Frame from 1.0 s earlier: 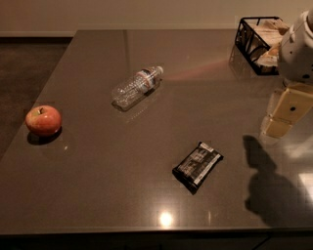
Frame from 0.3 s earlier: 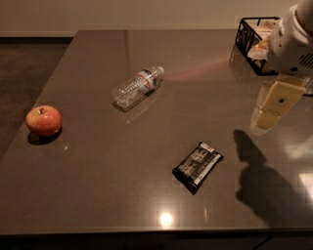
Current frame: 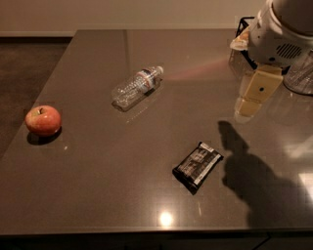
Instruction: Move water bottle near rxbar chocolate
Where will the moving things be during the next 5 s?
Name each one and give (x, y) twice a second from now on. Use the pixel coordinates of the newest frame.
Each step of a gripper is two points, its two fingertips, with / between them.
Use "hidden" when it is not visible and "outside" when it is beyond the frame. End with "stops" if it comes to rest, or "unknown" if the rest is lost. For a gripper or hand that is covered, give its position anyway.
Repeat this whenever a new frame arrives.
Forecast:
clear plastic water bottle: (137, 88) (137, 88) (137, 88) (137, 88) (137, 88) (137, 88) (137, 88) (138, 88) (138, 89) (148, 97) (158, 104)
robot gripper: (242, 119)/(232, 46) (219, 105)/(204, 40) (198, 98)/(179, 41) (184, 97)/(161, 47) (175, 99)/(149, 53) (168, 101)/(140, 59) (163, 101)/(134, 63) (153, 98)/(133, 71) (148, 94)/(137, 79) (159, 101)/(148, 85) (171, 108)/(158, 91)

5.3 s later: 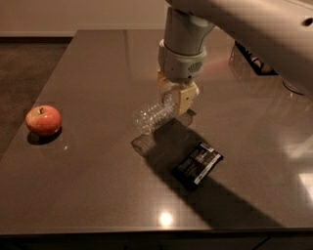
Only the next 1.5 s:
clear plastic water bottle: (164, 109) (177, 123) (183, 130) (185, 132)
robot gripper: (179, 113)/(165, 96) (190, 126)/(176, 108) (197, 135)/(180, 113) (201, 139)/(181, 114)

